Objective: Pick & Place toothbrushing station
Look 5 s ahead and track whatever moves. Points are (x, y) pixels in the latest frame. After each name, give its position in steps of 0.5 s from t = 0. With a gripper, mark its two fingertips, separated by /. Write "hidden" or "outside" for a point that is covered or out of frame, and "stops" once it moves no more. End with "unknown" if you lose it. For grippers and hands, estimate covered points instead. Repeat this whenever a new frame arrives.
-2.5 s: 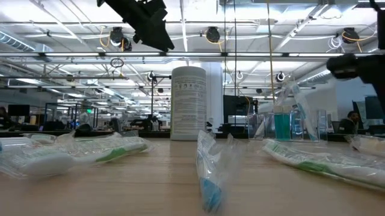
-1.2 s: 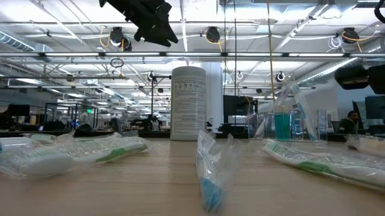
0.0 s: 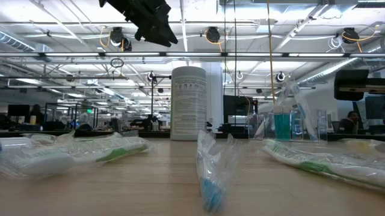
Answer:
wrapped purple and white toothbrush: (377, 146) (352, 111) (334, 99) (321, 101) (308, 103) (305, 105) stops
robot's left gripper: (171, 46)/(177, 43) (171, 46)/(177, 43) (171, 46)/(177, 44) (172, 45)/(177, 43) (172, 45)/(177, 43) (171, 46)/(177, 44) (170, 48)/(175, 46) (157, 63)/(163, 60) (130, 88)/(140, 86) (109, 115)/(123, 114) (109, 135)/(123, 134)
robot's right gripper: outside (366, 108)/(366, 108) (288, 46)/(288, 46) (291, 51)/(291, 51) (303, 87)/(303, 87) (297, 84)/(300, 84) (293, 84)/(299, 83) (291, 79)/(297, 77) (288, 68)/(297, 68) stops

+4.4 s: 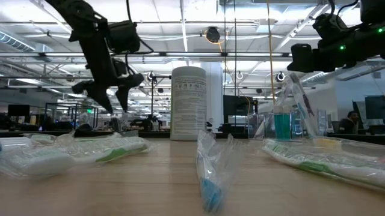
wrapped green and white toothbrush: (108, 137) (108, 137) (113, 134) (119, 130) (173, 76) (227, 71) (243, 75) (249, 75) (257, 77) (260, 78) (250, 58)
robot's left gripper: (113, 113)/(126, 111) (110, 132)/(124, 131) (111, 139)/(118, 139) (133, 127)/(134, 127) (189, 58)/(189, 58) (240, 57)/(240, 57) (254, 59)/(254, 59) (268, 52)/(268, 52) (261, 59)/(261, 59) (252, 58)/(256, 59) (208, 33)/(214, 29)
robot's right gripper: (288, 68)/(297, 67) (288, 68)/(297, 67) (288, 68)/(297, 68) (288, 68)/(297, 68) (288, 68)/(297, 67) (288, 68)/(297, 68) (272, 58)/(276, 59) (265, 46)/(266, 51) (265, 48)/(265, 50) (265, 49)/(265, 49) (253, 31)/(254, 31)

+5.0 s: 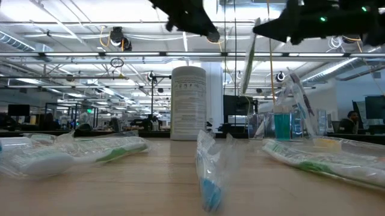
wrapped green and white toothbrush: (250, 58) (261, 86) (263, 93) (265, 100) (265, 105) (262, 107) stops
wrapped orange and white toothbrush: (58, 142) (58, 142) (58, 142) (58, 142) (58, 142) (58, 142) (53, 142) (103, 123) (166, 73) (216, 27) (216, 29)
robot's left gripper: (208, 33)/(214, 29) (196, 40)/(202, 35) (169, 64)/(173, 62) (130, 86)/(128, 88) (96, 118)/(84, 118) (81, 130)/(55, 130) (70, 143)/(49, 145) (96, 129)/(95, 129) (205, 39)/(205, 39) (218, 19)/(218, 19) (218, 20)/(218, 20)
robot's right gripper: (253, 31)/(254, 31) (256, 58)/(257, 59) (264, 78)/(266, 78) (263, 80)/(269, 80) (257, 64)/(264, 65) (256, 54)/(262, 55) (256, 55)/(262, 56) (255, 54)/(260, 55) (252, 38)/(250, 41) (244, 21)/(242, 25) (230, 6)/(230, 13)

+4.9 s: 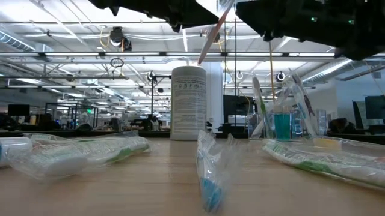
wrapped orange and white toothbrush: (216, 29) (216, 31) (225, 36) (248, 45) (271, 53) (289, 67) (304, 84) (313, 95) (312, 96) (306, 95) (300, 94)
robot's left gripper: (217, 20)/(218, 20) (216, 26)/(216, 26) (213, 33)/(213, 33) (209, 41)/(211, 39) (208, 45)/(209, 43) (208, 45)/(209, 43) (208, 44)/(210, 42) (201, 57)/(202, 55) (158, 91)/(157, 90) (115, 106)/(111, 106) (106, 105)/(98, 107)
robot's right gripper: (237, 6)/(236, 13) (219, 8)/(219, 12) (218, 18)/(218, 18) (231, 38)/(231, 38) (273, 41)/(273, 41) (295, 61)/(295, 61) (306, 51)/(306, 51) (301, 71)/(302, 73) (302, 80)/(303, 82) (294, 69)/(295, 72) (285, 52)/(285, 55)

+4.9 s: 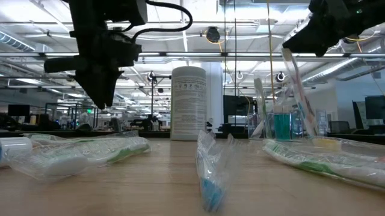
wrapped pink and white toothbrush: hidden hidden hidden hidden hidden hidden hidden hidden (9, 144) (26, 133) (109, 85)
robot's left gripper: (107, 105)/(100, 108) (106, 105)/(99, 107) (107, 105)/(99, 107) (107, 105)/(98, 107) (74, 105)/(59, 106) outside (23, 128)/(4, 131) outside (2, 151)/outside (23, 145)/(19, 146) (153, 49)/(151, 51)
robot's right gripper: (283, 47)/(283, 51) (296, 73)/(297, 75) (293, 70)/(296, 71) (274, 29)/(277, 36) (267, 30)/(269, 36) stops

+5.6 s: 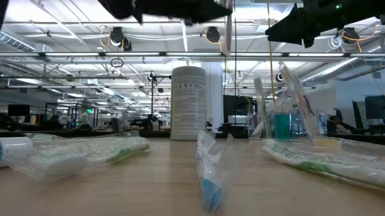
wrapped pink and white toothbrush: (229, 18) (235, 40) (241, 61) (246, 78) (247, 76) (254, 75) (250, 79) (252, 77) (253, 67) (254, 66) (255, 69)
robot's left gripper: (231, 14)/(232, 14) (244, 56)/(245, 56) (254, 67)/(255, 67) (248, 76)/(248, 76) (249, 73)/(249, 73) (257, 71)/(257, 71) (253, 70)/(254, 70) (254, 77)/(254, 77) (253, 63)/(253, 63) (261, 56)/(261, 56) (253, 61)/(254, 61)
robot's right gripper: (266, 33)/(268, 38) (266, 33)/(268, 38) (266, 33)/(268, 37) (266, 32)/(268, 37) (266, 32)/(268, 37) (266, 33)/(268, 37) (266, 33)/(268, 37) (266, 33)/(268, 37) (266, 34)/(268, 37) (251, 47)/(256, 49) (253, 49)/(254, 49)

